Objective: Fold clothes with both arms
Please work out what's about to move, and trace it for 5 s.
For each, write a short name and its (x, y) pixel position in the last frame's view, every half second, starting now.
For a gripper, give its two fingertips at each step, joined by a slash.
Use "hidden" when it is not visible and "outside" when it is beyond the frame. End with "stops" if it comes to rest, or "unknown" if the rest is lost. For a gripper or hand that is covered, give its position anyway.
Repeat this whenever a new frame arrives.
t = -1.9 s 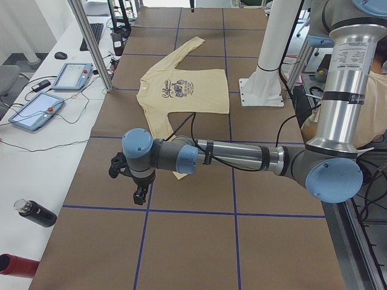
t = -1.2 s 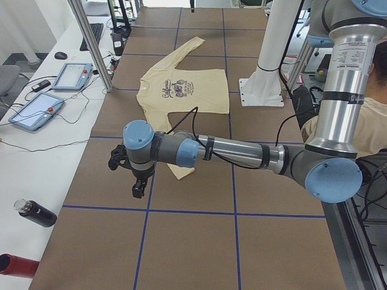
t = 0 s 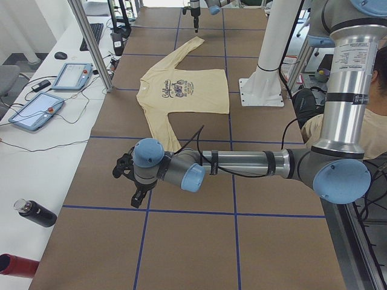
robot's right gripper: (197, 33)/(197, 29) (194, 39)/(197, 35) (194, 40)/(196, 38) (194, 40)/(197, 37) (195, 39)/(197, 36) (196, 39)/(197, 38) (196, 38)/(196, 38) (185, 43)/(186, 43) (169, 57)/(169, 57) (157, 71)/(157, 71) (159, 88)/(159, 87)

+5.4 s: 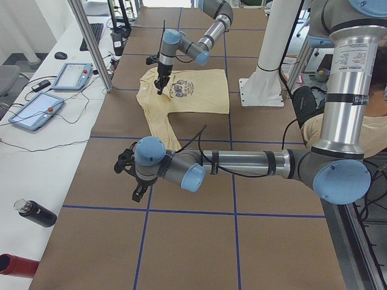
robot's left gripper: (140, 196)/(151, 177) (144, 192)/(154, 173) (164, 183)/(169, 165) (176, 181)/(180, 166) (177, 181)/(180, 170) (178, 180)/(179, 172) (178, 180)/(180, 173) (178, 181)/(180, 174) (180, 177)/(180, 177) (175, 147)/(175, 147) (167, 89)/(167, 89)
robot's right gripper: (159, 95)/(159, 95) (155, 96)/(161, 93) (154, 81)/(163, 79) (161, 68)/(169, 66) (163, 63)/(171, 61) (164, 63)/(171, 61) (164, 63)/(171, 62) (164, 64)/(172, 62) (164, 63)/(172, 61) (167, 53)/(174, 52) (172, 44)/(178, 41)

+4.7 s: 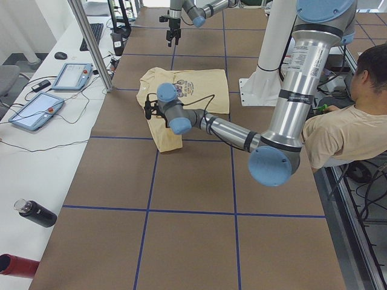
yellow long-sleeve shirt: (179, 98) (180, 94) stops
robot's left gripper: (168, 124)/(168, 124) (170, 71)/(170, 71) (174, 54)/(174, 54) (175, 54)/(175, 54) (175, 56)/(175, 56) (174, 57)/(174, 57) (175, 61)/(172, 55) (177, 66)/(173, 55) (174, 82)/(172, 70) (171, 87)/(169, 75) (171, 87)/(169, 75)
robot's right gripper: (170, 48)/(176, 46) (174, 42)/(178, 39) (176, 39)/(180, 36) (176, 38)/(180, 35) (177, 37)/(181, 33) (178, 37)/(181, 33) (178, 37)/(182, 33) (180, 42)/(185, 39) (196, 59)/(203, 56) (211, 68)/(218, 66) (216, 70)/(223, 68)

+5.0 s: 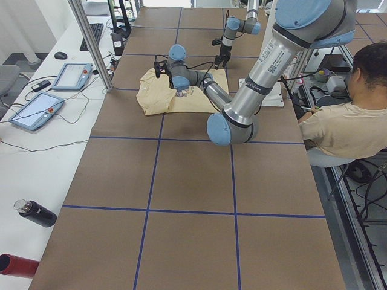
robot's left gripper: (170, 87)/(169, 75) (171, 87)/(169, 75) (171, 87)/(169, 75) (170, 87)/(169, 75) (170, 87)/(169, 75) (170, 87)/(169, 75) (170, 87)/(169, 75) (170, 87)/(168, 75) (171, 89)/(169, 76) (178, 93)/(175, 80) (201, 98)/(197, 87)
robot's right gripper: (216, 70)/(223, 68) (218, 71)/(224, 68) (218, 71)/(224, 68) (219, 71)/(225, 68) (219, 71)/(226, 69) (220, 72)/(226, 69) (221, 72)/(225, 70) (222, 71)/(224, 70) (223, 70)/(223, 70) (224, 66)/(224, 66) (225, 65)/(225, 65)

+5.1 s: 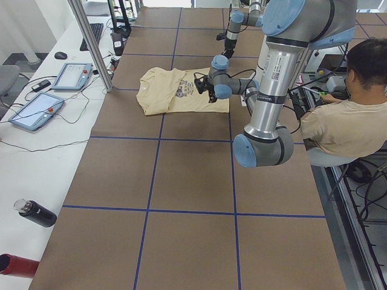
yellow long-sleeve shirt: (182, 91) (182, 91) (182, 91) (182, 91) (182, 91) (182, 91) (181, 89) (174, 89) (167, 89) (165, 89) (163, 89)
robot's left gripper: (209, 102)/(204, 91) (221, 110)/(216, 101) (225, 112)/(221, 104) (229, 113)/(225, 106) (228, 114)/(225, 107) (228, 113)/(226, 110) (229, 106)/(229, 106) (205, 96)/(205, 96) (175, 98)/(174, 98) (161, 99)/(160, 99) (147, 102)/(147, 102)
robot's right gripper: (225, 65)/(225, 65) (225, 65)/(225, 65) (225, 65)/(225, 65) (225, 65)/(225, 65) (225, 65)/(225, 65) (225, 65)/(225, 65) (224, 64)/(224, 64) (211, 59)/(211, 59) (185, 55)/(185, 55) (167, 57)/(167, 57) (158, 61)/(158, 61)

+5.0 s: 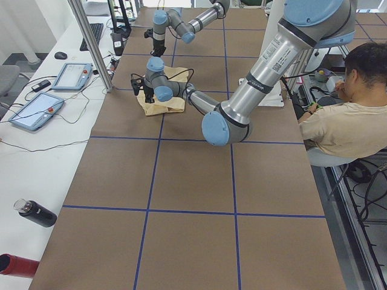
robot's left gripper: (147, 102)/(147, 102) (142, 107)/(142, 107) (142, 110)/(142, 110) (144, 111)/(144, 110) (144, 114)/(142, 108) (141, 108)/(139, 100) (145, 102)/(143, 94) (145, 104)/(143, 95) stops
robot's right gripper: (158, 61)/(158, 61) (154, 64)/(154, 64) (152, 65)/(152, 65) (151, 65)/(151, 65) (149, 67)/(152, 64) (147, 65)/(154, 59) (153, 61)/(160, 56) (166, 65)/(172, 61) (173, 70)/(180, 66) (179, 70)/(186, 67) (183, 71)/(189, 68)

